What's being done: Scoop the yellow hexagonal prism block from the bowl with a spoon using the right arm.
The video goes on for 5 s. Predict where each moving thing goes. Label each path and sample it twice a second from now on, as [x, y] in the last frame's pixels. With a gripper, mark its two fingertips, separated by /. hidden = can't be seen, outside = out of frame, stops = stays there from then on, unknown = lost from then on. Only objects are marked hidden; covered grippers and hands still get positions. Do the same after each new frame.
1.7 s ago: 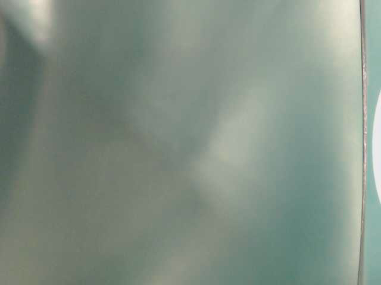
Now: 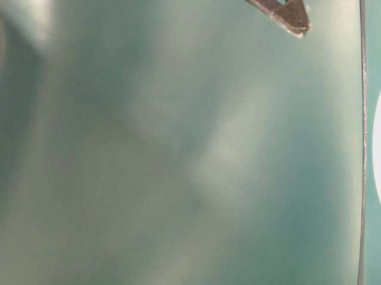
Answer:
robot gripper: [301, 34]/[308, 30] [348, 17]/[352, 13] outside outside outside outside outside outside outside outside outside

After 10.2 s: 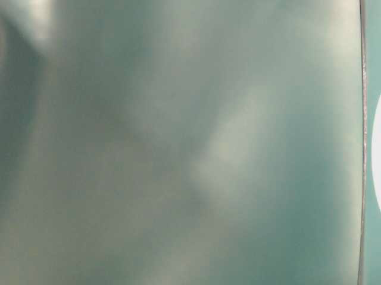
red plastic spoon: hidden hidden hidden hidden hidden hidden hidden hidden hidden [363, 70] [372, 67]
robot gripper: outside outside outside outside outside outside outside outside outside [337, 60]/[339, 56] [361, 66]/[363, 62]

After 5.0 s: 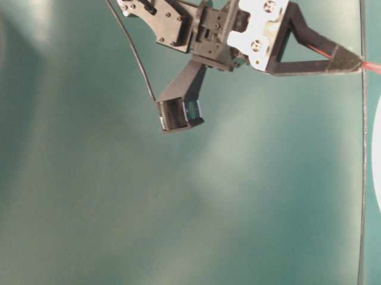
red plastic spoon: [371, 67] [376, 75] hidden [380, 132] [377, 143] [375, 152] [371, 158] [361, 160] [331, 159] [277, 146] [236, 126]
yellow hexagonal block: hidden hidden hidden hidden hidden hidden hidden hidden [335, 195] [276, 181] [233, 163]
robot gripper: [361, 66]/[363, 62] [379, 75]/[380, 72] outside [377, 133]/[379, 129] [370, 143]/[373, 138] [363, 149]/[366, 145] [355, 152]/[359, 148] [338, 145]/[343, 141] [305, 131]/[311, 126] [253, 115]/[262, 110] [213, 96]/[223, 91]

